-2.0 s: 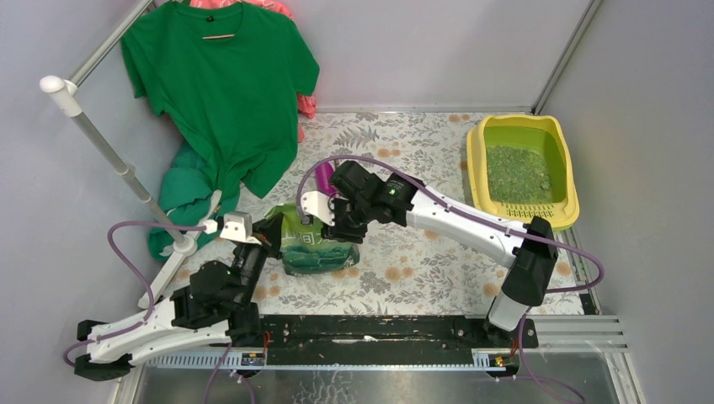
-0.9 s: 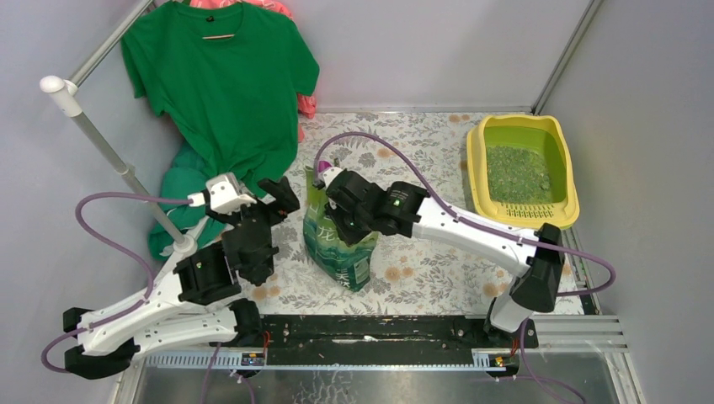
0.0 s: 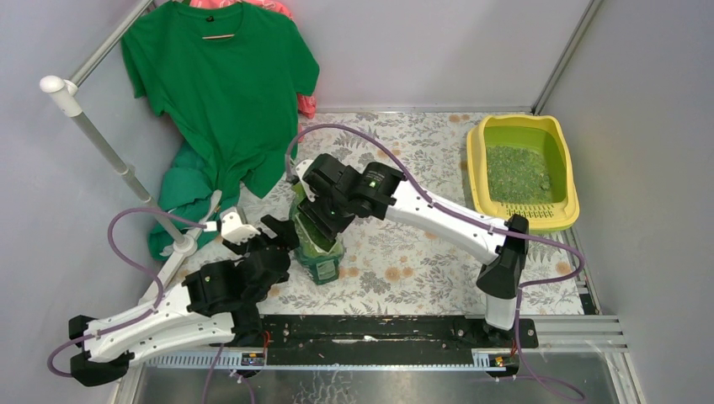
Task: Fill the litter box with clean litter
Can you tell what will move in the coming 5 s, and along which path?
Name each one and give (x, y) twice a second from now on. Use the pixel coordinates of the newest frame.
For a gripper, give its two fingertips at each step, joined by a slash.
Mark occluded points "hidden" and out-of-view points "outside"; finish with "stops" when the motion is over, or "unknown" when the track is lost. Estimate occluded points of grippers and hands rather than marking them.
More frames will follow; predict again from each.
green litter bag: (317, 231) (314, 231) (311, 229) (311, 229) (310, 230) (311, 232) (319, 231) (336, 233) (353, 236) (349, 250) (345, 250)
robot's left gripper: (267, 233)/(292, 221) (258, 234)/(281, 222) (238, 227)/(263, 210) (232, 227)/(258, 211) (229, 230)/(256, 213) (229, 230)/(256, 215) (244, 238)/(275, 225) (282, 239)/(308, 231) (302, 232)/(321, 227) (299, 235)/(320, 231) (296, 237)/(317, 233)
robot's right gripper: (322, 234)/(333, 222) (318, 242)/(333, 224) (288, 270)/(309, 232) (291, 269)/(307, 234) (304, 264)/(319, 235) (311, 258)/(311, 258) (316, 232)/(316, 232) (326, 233)/(326, 233) (338, 223)/(338, 223) (319, 228)/(326, 221) (330, 245)/(338, 235)

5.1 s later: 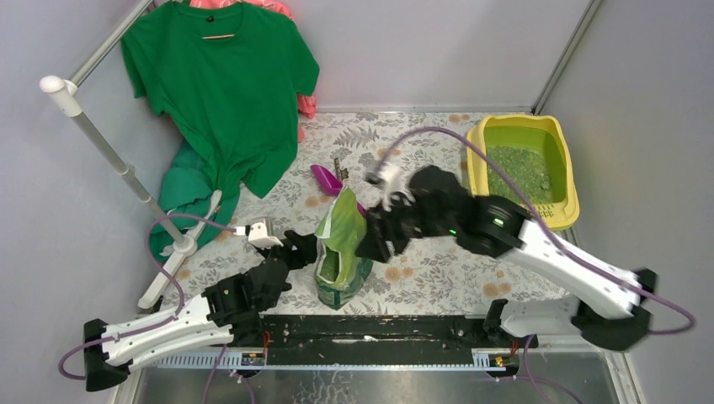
green litter bag: (344, 250) (342, 250) (336, 246) (339, 247) (341, 248) (341, 249) (341, 249) (342, 249) (342, 249) (359, 241) (366, 231)
robot's left gripper: (295, 238)/(315, 234) (293, 236)/(314, 232) (295, 236)/(314, 233) (300, 237)/(317, 236) (297, 234)/(314, 233) (296, 233)/(314, 232) (294, 234)/(313, 234) (294, 234)/(312, 234) (294, 234)/(312, 234) (309, 235)/(329, 240) (311, 238)/(334, 252)
robot's right gripper: (354, 251)/(364, 238) (362, 301)/(370, 295) (327, 276)/(335, 270) (338, 211)/(353, 204) (350, 221)/(364, 187) (359, 216)/(359, 181) (355, 216)/(340, 187) (353, 222)/(337, 198) (344, 206)/(344, 206) (384, 206)/(384, 206) (389, 185)/(389, 185)

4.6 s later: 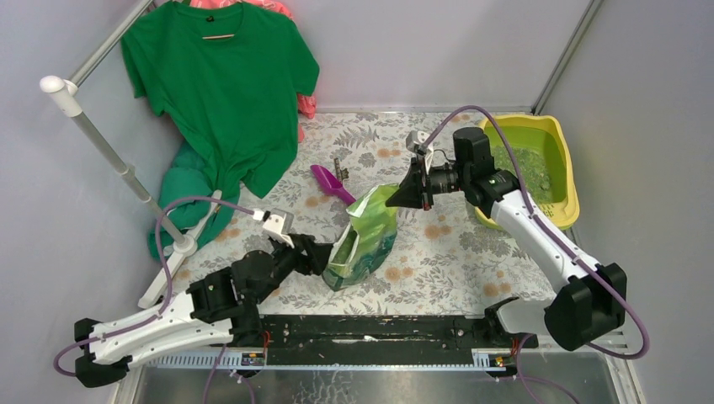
green litter bag: (363, 239) (367, 228) (366, 222) (363, 221) (360, 219) (358, 217) (359, 215) (358, 212) (357, 210) (360, 211) (376, 218)
robot's left gripper: (316, 238)/(336, 245) (316, 239)/(339, 254) (328, 237)/(352, 255) (318, 225)/(339, 234) (323, 213)/(323, 213) (322, 211)/(322, 211) (323, 212)/(323, 212) (324, 207)/(324, 207) (303, 197)/(331, 207) (313, 200)/(340, 212) (325, 202)/(348, 220)
robot's right gripper: (387, 202)/(387, 202) (388, 184)/(388, 184) (388, 180)/(388, 180) (388, 179)/(388, 179) (389, 184)/(389, 184) (388, 187)/(387, 164) (383, 186)/(377, 165) (378, 195)/(369, 178) (371, 188)/(371, 188) (373, 191)/(373, 191) (383, 202)/(383, 202)

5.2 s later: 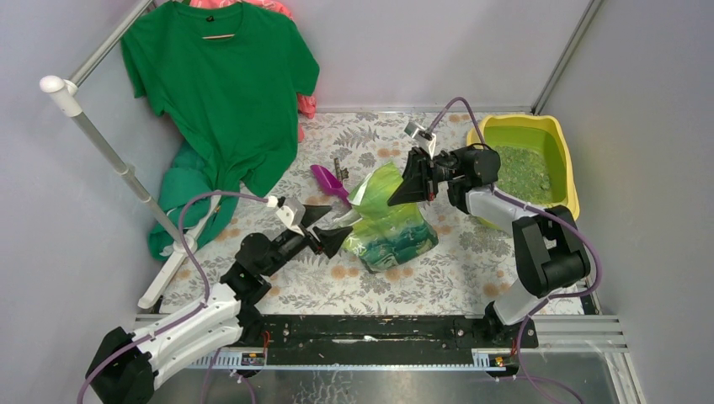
green litter bag: (388, 222) (387, 221) (395, 221) (399, 222) (399, 224) (399, 225) (399, 224) (399, 226) (399, 229) (400, 241) (400, 239)
robot's left gripper: (332, 207)/(352, 225) (345, 219)/(359, 237) (357, 224)/(366, 233) (371, 213)/(373, 215) (365, 216)/(367, 219) (362, 222)/(364, 225) (361, 225)/(363, 228) (359, 225)/(361, 228) (354, 225)/(356, 228) (354, 226)/(357, 229) (363, 235)/(365, 238)
robot's right gripper: (387, 202)/(387, 202) (392, 200)/(392, 200) (397, 197)/(397, 197) (403, 178)/(402, 164) (392, 165)/(415, 153) (418, 169)/(438, 170) (402, 163)/(421, 189) (389, 170)/(415, 195) (402, 192)/(416, 203) (421, 212)/(425, 215) (412, 210)/(441, 232)

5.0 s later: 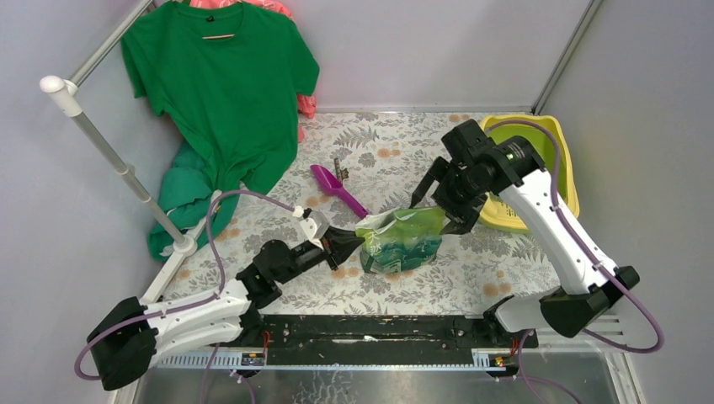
robot's left gripper: (363, 235)/(365, 238) (364, 228)/(367, 232) (360, 225)/(363, 229) (365, 231)/(370, 237) (371, 228)/(373, 231) (370, 226)/(371, 227) (364, 221)/(369, 226) (377, 202)/(382, 206) (376, 213)/(381, 217) (372, 214)/(380, 221) (374, 217)/(381, 224)
robot's right gripper: (411, 208)/(441, 231) (425, 212)/(430, 216) (428, 213)/(428, 213) (437, 217)/(437, 217) (443, 224)/(443, 224) stops

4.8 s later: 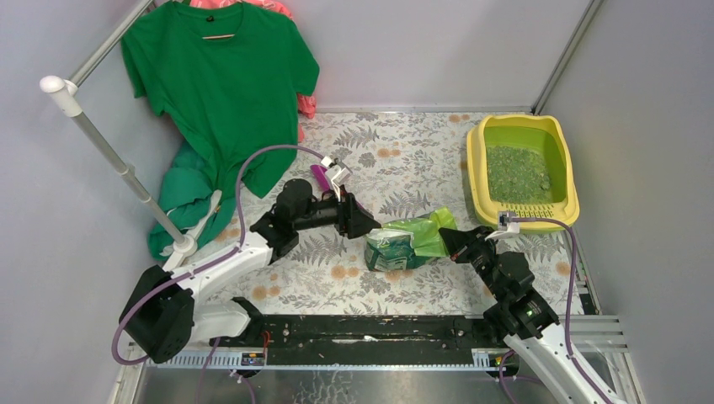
robot's left gripper: (374, 216)/(382, 224) (373, 220)/(380, 228) (372, 223)/(379, 231) (374, 224)/(382, 231) (378, 226)/(380, 228) (373, 227)/(374, 228) (376, 226)/(377, 228) (377, 227)/(378, 229) stops
robot's right gripper: (442, 229)/(442, 229) (441, 229)/(441, 229) (441, 229)/(441, 229) (440, 228)/(440, 228) (439, 228)/(439, 228) (434, 230)/(450, 233) (442, 203)/(464, 200) (416, 204)/(436, 196) (403, 212)/(410, 201) (384, 233)/(387, 220) (381, 233)/(382, 227)

